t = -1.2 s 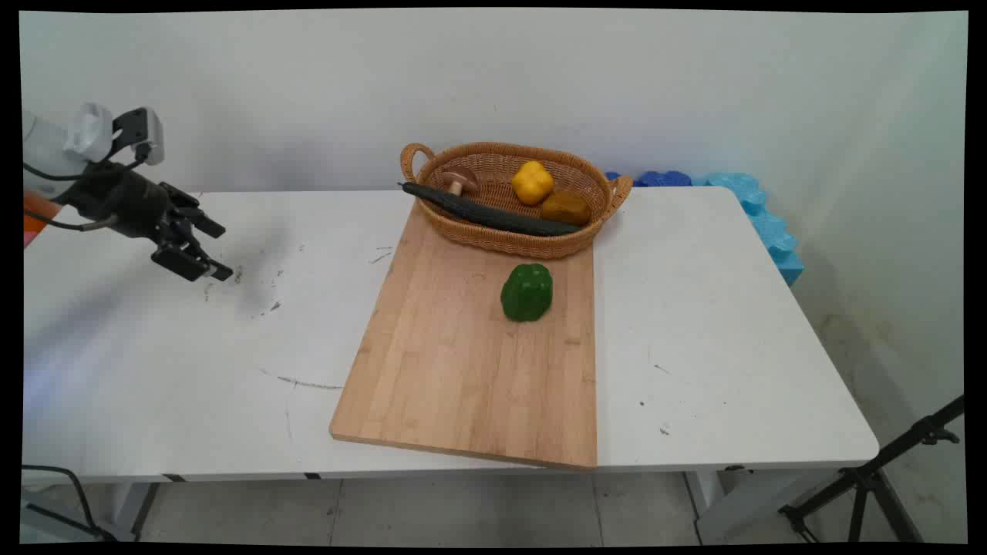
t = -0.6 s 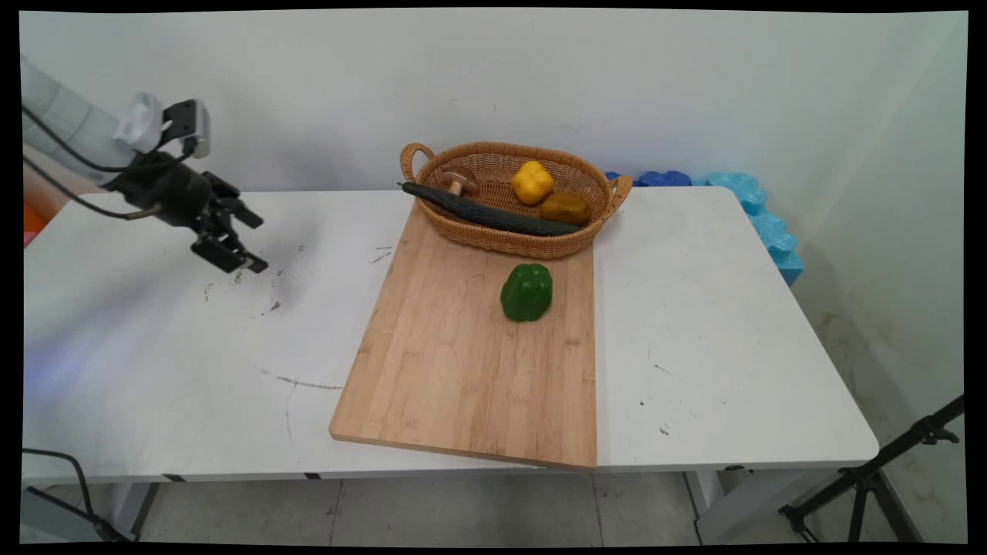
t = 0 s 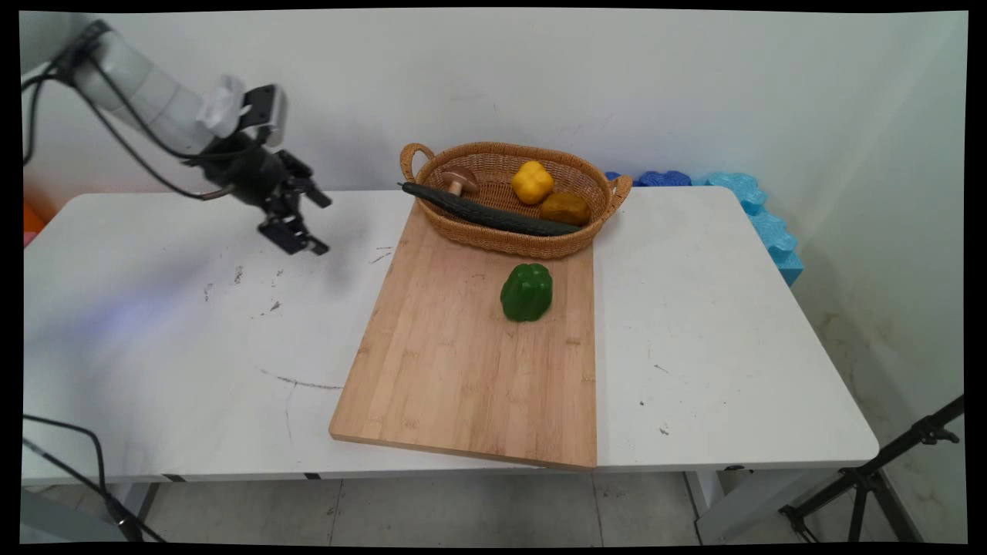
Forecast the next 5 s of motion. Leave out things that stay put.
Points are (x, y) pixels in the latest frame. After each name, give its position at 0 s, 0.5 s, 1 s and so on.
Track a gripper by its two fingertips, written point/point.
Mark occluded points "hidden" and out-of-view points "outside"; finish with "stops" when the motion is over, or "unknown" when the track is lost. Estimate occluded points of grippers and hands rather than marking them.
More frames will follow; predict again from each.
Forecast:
brown potato: (566, 208) (566, 208) (566, 208) (566, 208) (566, 208) (566, 208) (566, 208) (567, 208) (569, 204) (563, 186) (540, 177)
robot gripper: (324, 250)/(327, 204) (388, 228)/(396, 180) (447, 208)/(458, 161) (497, 199)/(511, 154) (528, 207)/(541, 163) (545, 213)/(555, 174) (557, 217)/(564, 183) (565, 218)/(570, 189) (568, 213)/(572, 187) (563, 197)/(567, 171) (542, 188)/(544, 162)

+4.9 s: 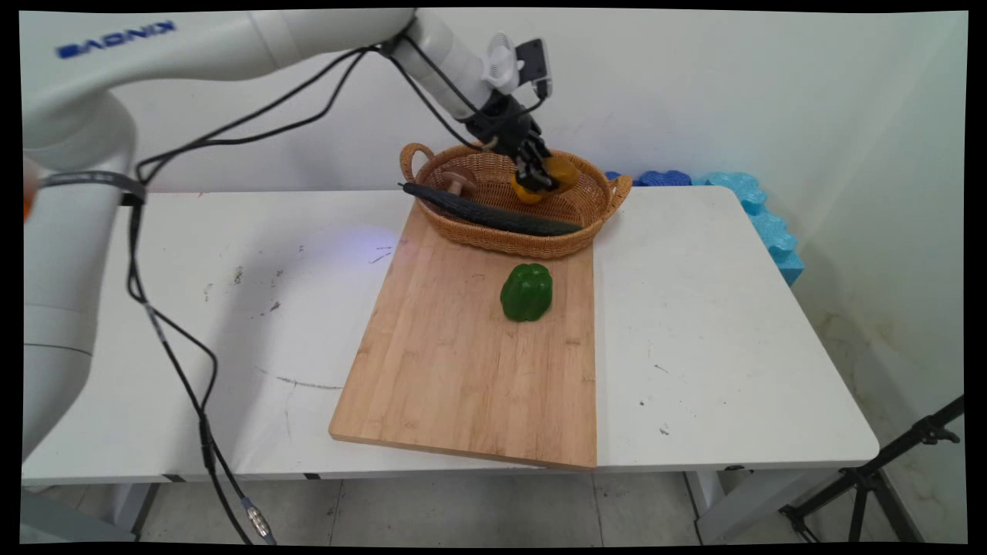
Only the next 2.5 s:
brown potato: (551, 173) (509, 188) (467, 216) (443, 250) (443, 279) (449, 292)
robot gripper: (552, 185)/(555, 159) (512, 198)/(514, 172) (472, 225)/(473, 197) (449, 261)/(449, 233) (449, 288)/(447, 262) (451, 308)/(445, 270)

